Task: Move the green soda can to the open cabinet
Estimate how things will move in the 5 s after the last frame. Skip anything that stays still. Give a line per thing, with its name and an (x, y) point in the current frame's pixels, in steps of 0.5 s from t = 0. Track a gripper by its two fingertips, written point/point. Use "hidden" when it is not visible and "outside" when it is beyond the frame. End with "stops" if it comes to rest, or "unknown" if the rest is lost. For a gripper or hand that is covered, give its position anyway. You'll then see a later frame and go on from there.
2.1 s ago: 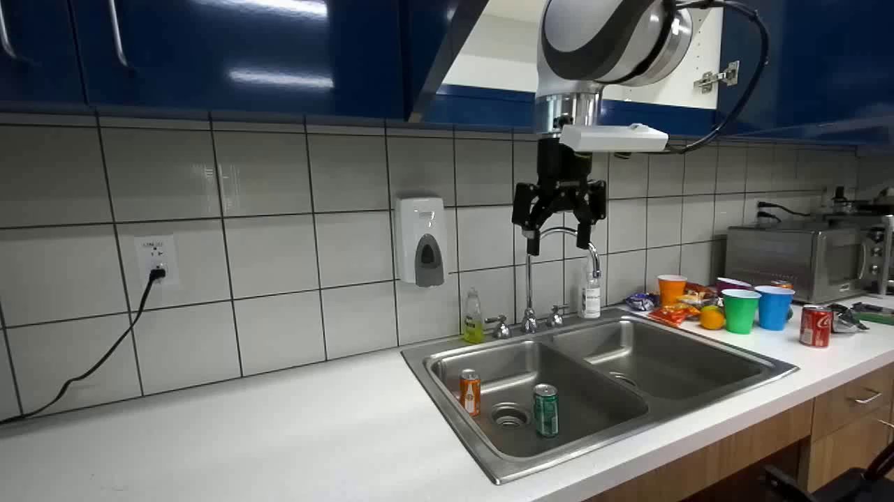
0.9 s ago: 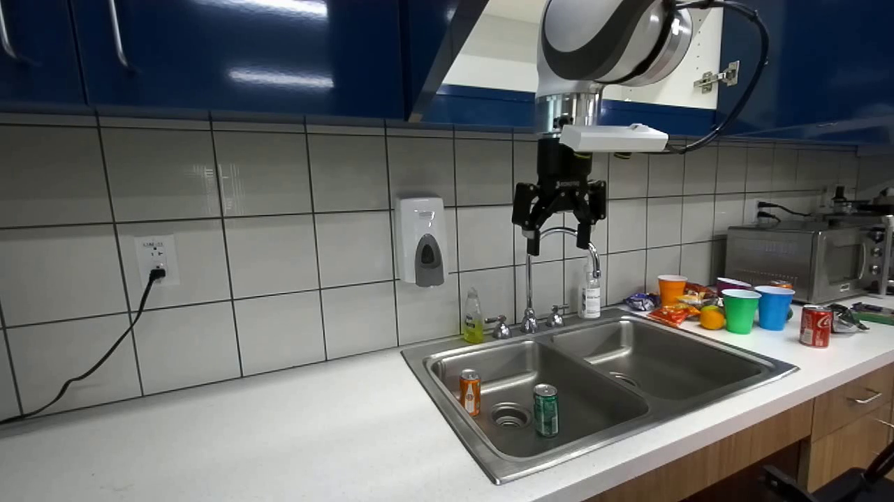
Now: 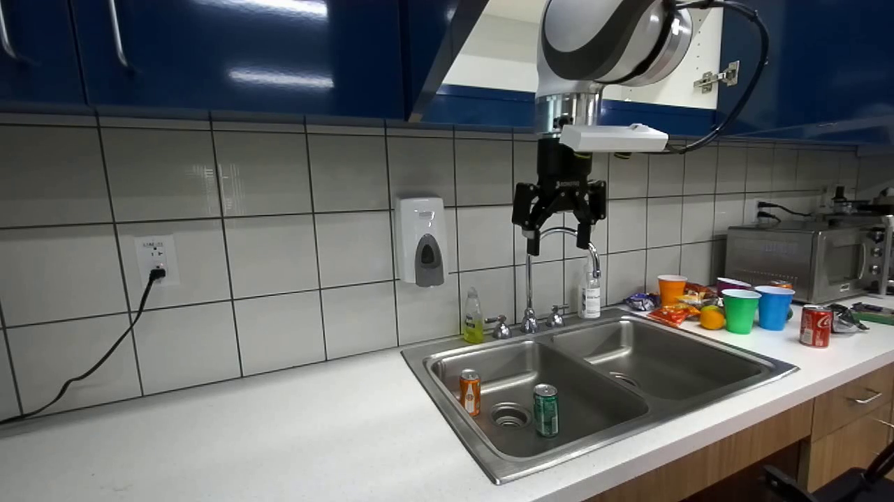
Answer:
gripper: (579, 247)/(536, 255) (581, 251)/(537, 259) (587, 279)/(543, 288) (599, 312)/(556, 322) (619, 343)/(576, 355) (632, 365)/(592, 379) (636, 378)/(597, 393) (625, 383)/(587, 397) (610, 389)/(574, 403) (603, 398)/(568, 414) (603, 412)/(565, 427)

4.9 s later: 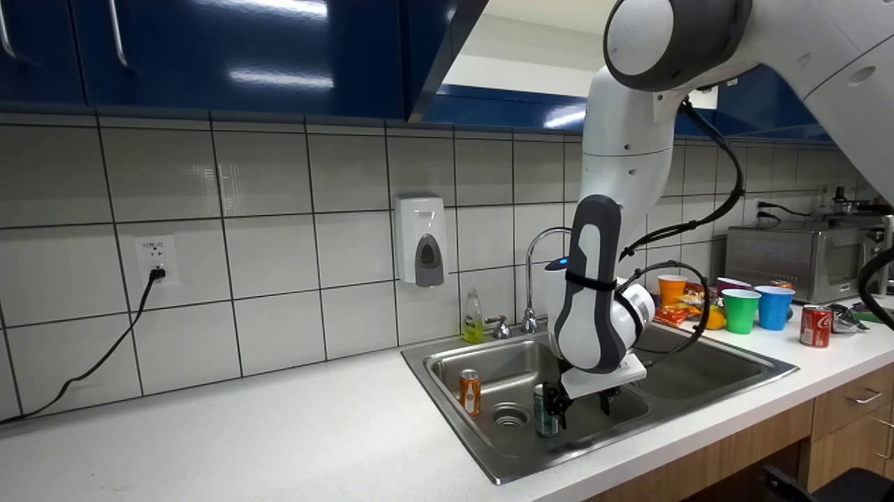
gripper: (603, 411)/(565, 425) (600, 411)/(562, 424) (593, 410)/(556, 422) (585, 409)/(549, 421) (580, 405)/(545, 417) (572, 403)/(538, 416) (568, 402)/(534, 414) stops

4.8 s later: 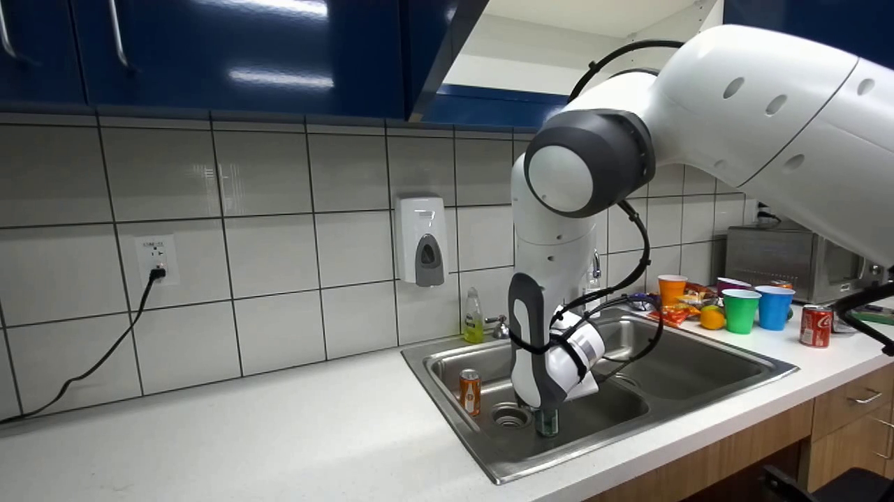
green soda can: (546, 410) (546, 410) (546, 410) (546, 410) (547, 410) (547, 410) (544, 409) (539, 406) (533, 398) (529, 390) (527, 383)
gripper: (568, 398)/(535, 411) (567, 399)/(534, 413) (563, 399)/(530, 413) (562, 399)/(530, 413) (562, 400)/(534, 412) (558, 402)/(536, 412) (556, 403)/(534, 412) (548, 399)/(526, 409) (539, 393)/(518, 404) (538, 383)/(518, 395) (536, 375)/(516, 387)

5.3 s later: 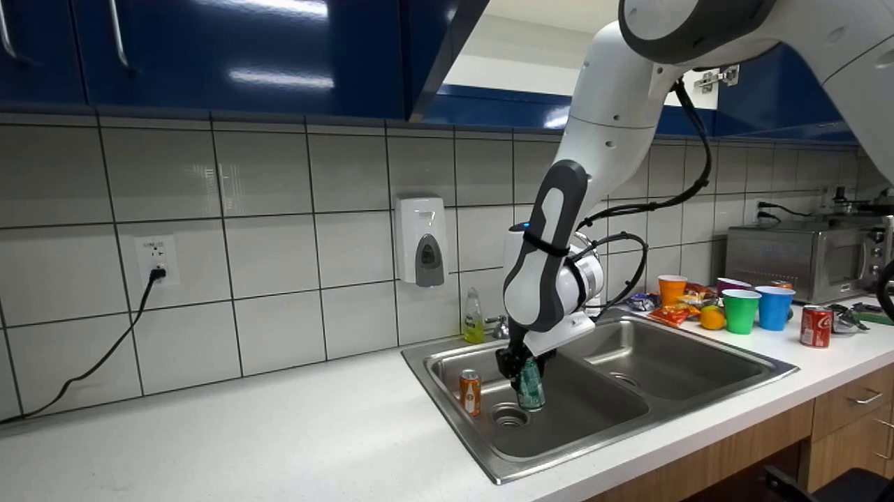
green soda can: (528, 381) (537, 376) (543, 370) (544, 347) (545, 323) (545, 297) (545, 270) (546, 243) (552, 216) (557, 191) (559, 165)
gripper: (537, 375)/(517, 387) (547, 374)/(525, 387) (552, 360)/(530, 372) (553, 340)/(529, 351) (554, 320)/(531, 330) (557, 294)/(533, 303) (553, 267)/(529, 276) (556, 240)/(531, 248) (563, 215)/(537, 222) (570, 189)/(543, 196) (570, 166)/(544, 173)

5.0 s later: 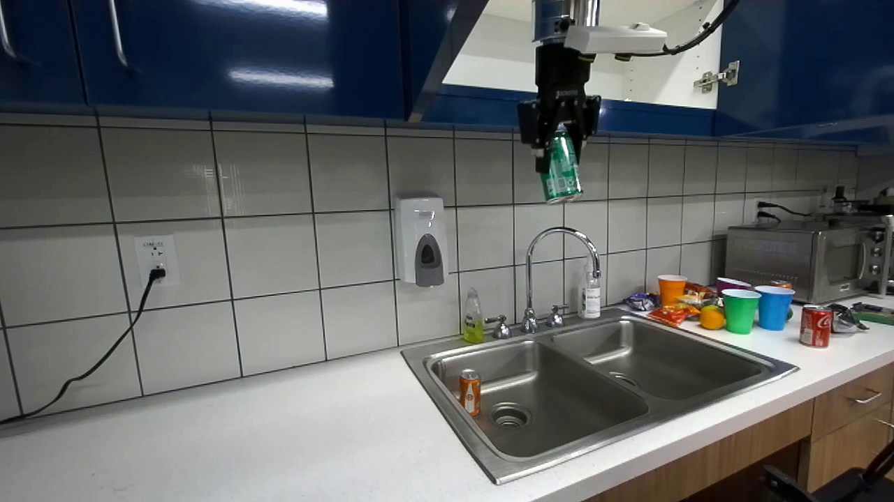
green soda can: (559, 165) (557, 142) (560, 123) (563, 104) (566, 85) (565, 72) (565, 58) (565, 47) (565, 41) stops
gripper: (570, 166)/(544, 173) (569, 144)/(542, 150) (570, 122)/(543, 127) (576, 99)/(548, 104) (578, 86)/(550, 91) (575, 77)/(547, 82) (577, 59)/(548, 64) (579, 49)/(550, 54) (579, 37)/(550, 41) stops

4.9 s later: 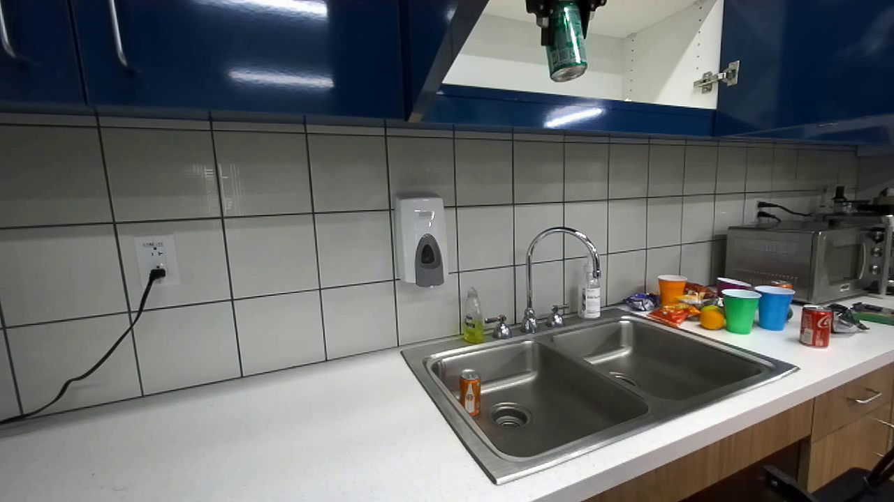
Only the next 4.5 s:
green soda can: (564, 39) (564, 39) (564, 39) (564, 42) (563, 36) (558, 25) (552, 10) (550, 2) (550, 7) (550, 16)
gripper: (578, 41)/(549, 45) (578, 41)/(549, 45) (578, 41)/(549, 45) (577, 43)/(549, 48) (577, 38)/(548, 44) (573, 23)/(545, 28) (566, 5)/(538, 8) outside (565, 1)/(538, 5) (564, 12)/(537, 17)

